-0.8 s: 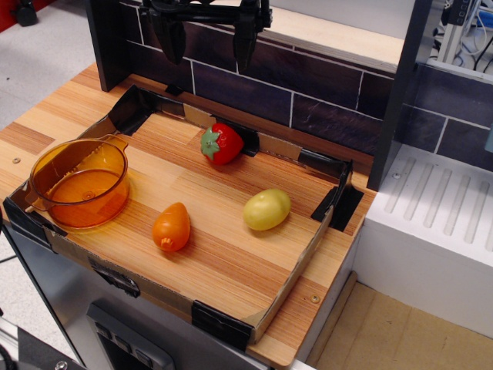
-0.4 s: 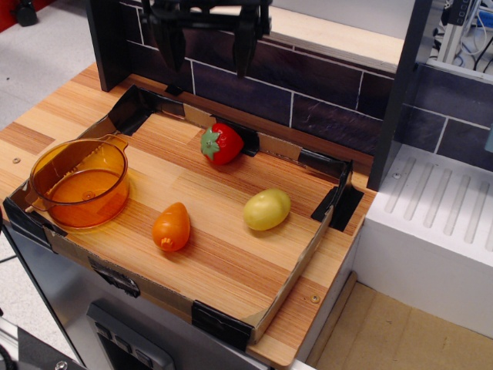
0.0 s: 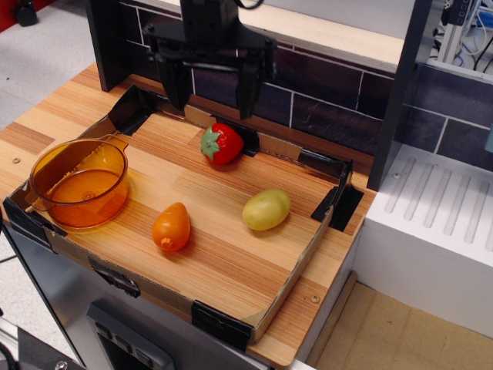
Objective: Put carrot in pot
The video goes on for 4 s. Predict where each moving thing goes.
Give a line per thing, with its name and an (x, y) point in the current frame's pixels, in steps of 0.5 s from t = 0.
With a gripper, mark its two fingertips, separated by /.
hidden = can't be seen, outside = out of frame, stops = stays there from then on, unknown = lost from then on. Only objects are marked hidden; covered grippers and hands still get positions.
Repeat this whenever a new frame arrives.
orange toy carrot: (172, 227) (172, 227) (172, 227) (174, 227) (176, 234) (135, 171) (76, 157) (80, 168) (84, 180)
transparent orange pot: (80, 183) (80, 183) (80, 183) (80, 183) (80, 183) (80, 183) (80, 183) (87, 183) (95, 183)
black robot gripper: (179, 109)/(245, 119) (163, 175)/(223, 197) (150, 220)/(206, 249) (147, 232)/(198, 258) (155, 237)/(195, 259) (114, 176)/(156, 198) (56, 163)/(96, 182) (52, 134)/(101, 153) (47, 106)/(106, 124)

